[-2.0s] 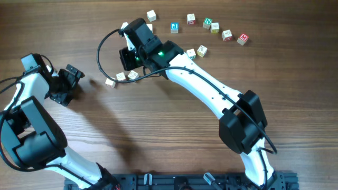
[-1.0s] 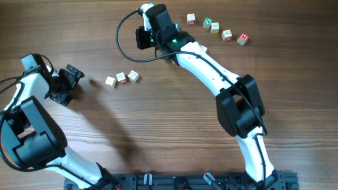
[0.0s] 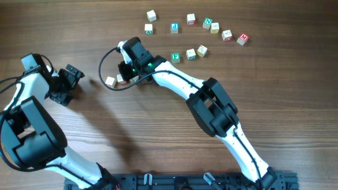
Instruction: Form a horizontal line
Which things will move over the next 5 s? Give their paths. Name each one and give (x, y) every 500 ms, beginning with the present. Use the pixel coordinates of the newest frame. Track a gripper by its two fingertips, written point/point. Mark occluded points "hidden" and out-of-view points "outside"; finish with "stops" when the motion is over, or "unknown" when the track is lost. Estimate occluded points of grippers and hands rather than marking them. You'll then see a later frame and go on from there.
wooden letter block with green side: (134, 78) (135, 79) hidden hidden hidden hidden (136, 79) (135, 80) (133, 82) (130, 86) (130, 86)
robot's left gripper: (74, 97)/(85, 77) (74, 97)/(85, 77) (74, 97)/(85, 77) (74, 97)/(85, 77) (74, 97)/(85, 77) (74, 97)/(85, 77) (74, 97)/(85, 77) (72, 96)/(83, 76) (71, 95)/(82, 75) (71, 95)/(82, 75) (86, 77)/(86, 77)
robot's right gripper: (121, 70)/(121, 69) (123, 71)/(123, 71) (122, 73)/(122, 73) (123, 74)/(123, 74) (121, 77)/(121, 77) (137, 54)/(137, 54) (141, 66)/(141, 66) (136, 70)/(136, 70) (136, 77)/(136, 77) (131, 79)/(131, 79) (148, 78)/(148, 78)

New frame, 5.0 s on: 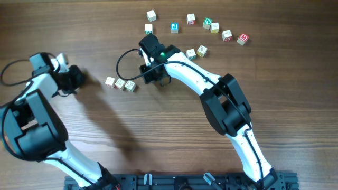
robot's left gripper: (86, 77)/(86, 77) (95, 71)/(95, 71) (103, 72)/(103, 72) (105, 73)/(105, 73) (109, 75)/(109, 75) (108, 77)/(108, 77) (112, 77)/(112, 77) (113, 80)/(113, 80) (112, 81)/(112, 81) (111, 81)/(111, 81) (109, 80)/(109, 80)
robot's right gripper: (148, 78)/(148, 78) (143, 89)/(143, 89) (137, 90)/(137, 90) (135, 88)/(136, 88) (135, 88)/(135, 88) (133, 89)/(133, 89) (134, 88)/(134, 88) (135, 87)/(135, 87) (135, 85)/(135, 85) (135, 85)/(135, 85) (133, 84)/(133, 84)

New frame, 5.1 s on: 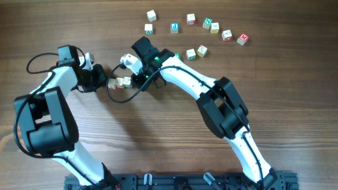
robot's left gripper: (109, 80)/(109, 80) (108, 80)/(108, 80) (100, 80)/(100, 80) (90, 84)/(90, 84) (78, 91)/(80, 89) (78, 90)/(80, 89) (78, 90)/(80, 89) (78, 90)/(79, 89) (70, 98)/(88, 82) stops
robot's right gripper: (133, 84)/(133, 84) (136, 88)/(136, 87) (145, 80)/(145, 80) (148, 83)/(148, 83) (144, 85)/(144, 85) (134, 88)/(134, 88) (132, 85)/(133, 85) (132, 83)/(132, 83) (125, 65)/(125, 65) (106, 38)/(107, 38) (109, 67)/(110, 67)

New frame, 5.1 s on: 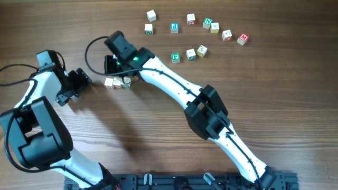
robot's right gripper: (108, 70)/(108, 70) (112, 68)/(112, 68) (115, 70)/(115, 70) (118, 73)/(118, 73) (118, 74)/(118, 74) stops

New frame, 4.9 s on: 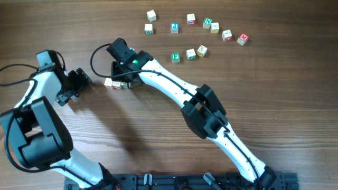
robot's right gripper: (118, 76)/(118, 76) (118, 77)/(118, 77) (118, 75)/(119, 75) (128, 72)/(128, 72) (128, 74)/(128, 74) (127, 76)/(127, 76) (125, 78)/(125, 78) stops

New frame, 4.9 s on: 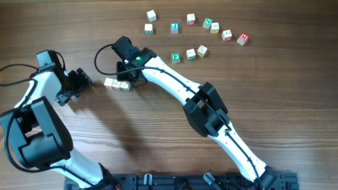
robot's left gripper: (70, 98)/(88, 82) (70, 98)/(88, 82) (70, 98)/(88, 82) (66, 85)/(83, 69) (85, 84)/(85, 84) (84, 77)/(84, 77) (95, 75)/(95, 75) (97, 77)/(97, 77) (100, 78)/(100, 78) (101, 79)/(101, 79) (102, 79)/(102, 79)
robot's right gripper: (124, 77)/(124, 77) (122, 78)/(122, 78) (141, 75)/(141, 75) (149, 77)/(154, 77) (148, 85)/(148, 85) (134, 88)/(135, 88) (133, 87)/(133, 87) (132, 86)/(132, 86) (131, 85)/(131, 85) stops

